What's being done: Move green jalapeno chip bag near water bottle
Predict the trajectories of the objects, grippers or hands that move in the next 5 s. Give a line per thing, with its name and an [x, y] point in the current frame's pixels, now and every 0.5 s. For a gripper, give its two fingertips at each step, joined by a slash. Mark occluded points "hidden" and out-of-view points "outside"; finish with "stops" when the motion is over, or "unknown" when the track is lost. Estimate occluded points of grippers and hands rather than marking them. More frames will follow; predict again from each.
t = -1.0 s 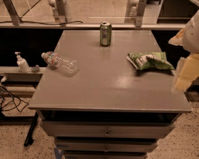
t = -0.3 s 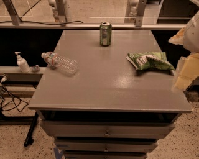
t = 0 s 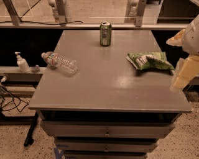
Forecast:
green jalapeno chip bag: [150, 61] [150, 61] [150, 61] [150, 61] [150, 61] [147, 61] [141, 61] [135, 61] [128, 61] [116, 57] [107, 57]
robot gripper with yellow fingers: [167, 43]/[174, 90] [158, 43]/[165, 85] [149, 42]/[154, 79] [146, 46]/[150, 76] [145, 51]/[147, 67] [142, 53]/[143, 58] [136, 52]/[137, 55] [130, 50]/[132, 54] [125, 49]/[126, 52] [112, 45]/[113, 48] [103, 46]/[105, 50]

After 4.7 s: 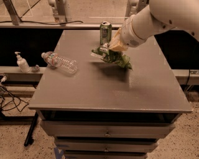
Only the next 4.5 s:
green jalapeno chip bag: [112, 56] [105, 58] [101, 62] [100, 66] [99, 67] [100, 68] [101, 68] stops
robot gripper with yellow fingers: [108, 45]/[109, 48] [101, 47]/[102, 50] [97, 53]/[98, 56] [94, 59]/[96, 63] [94, 63]/[95, 67] [95, 62]/[96, 68] [96, 57]/[97, 70] [107, 43]/[106, 71] [118, 30]/[114, 71] [134, 21]/[129, 64]

